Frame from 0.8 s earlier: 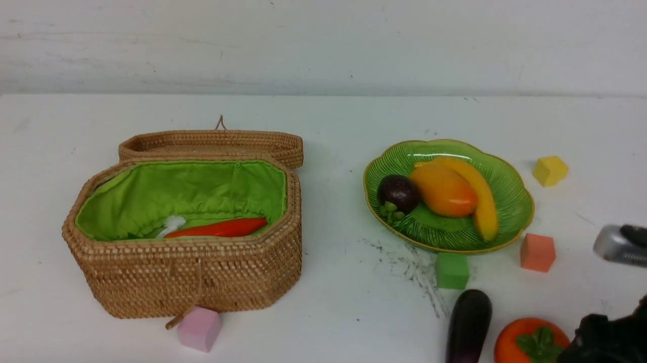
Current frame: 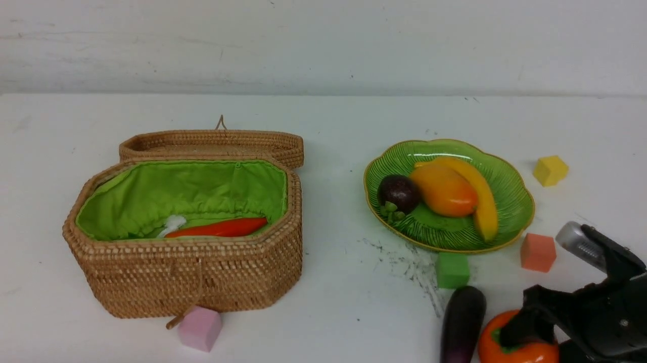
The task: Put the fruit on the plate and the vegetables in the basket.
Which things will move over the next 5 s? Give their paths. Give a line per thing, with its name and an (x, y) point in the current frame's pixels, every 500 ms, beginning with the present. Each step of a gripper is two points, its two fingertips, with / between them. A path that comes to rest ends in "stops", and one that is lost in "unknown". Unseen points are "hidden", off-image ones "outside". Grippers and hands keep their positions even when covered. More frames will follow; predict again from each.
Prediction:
orange persimmon: (519, 344) (557, 262) (319, 119) (254, 186) (253, 207) stops
purple eggplant: (461, 334) (468, 337) (462, 335) (465, 336) (468, 338) (470, 339) (472, 340) (502, 280) (494, 183) (448, 194) (437, 196)
robot's right gripper: (506, 345)/outside (539, 270)/(578, 280) (309, 64)/(345, 66) (217, 166)/(261, 159) (390, 110)/(436, 101) (465, 297)/(516, 304) (441, 339)/(487, 342) (475, 300)/(510, 289) (438, 151)/(465, 137) (415, 182)/(440, 170) (459, 117)/(506, 100)

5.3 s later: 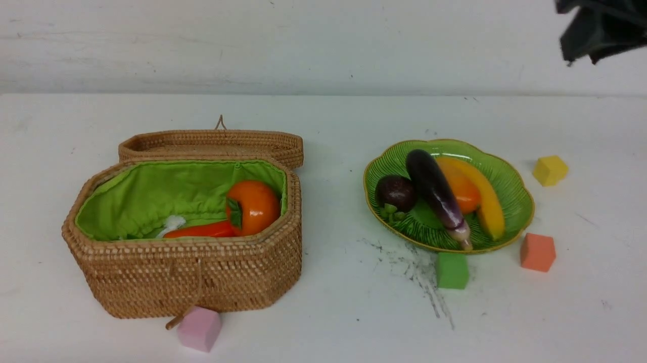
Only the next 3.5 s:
robot's right gripper: (567, 49)/(588, 49) (637, 276)/(637, 276) outside outside outside stops

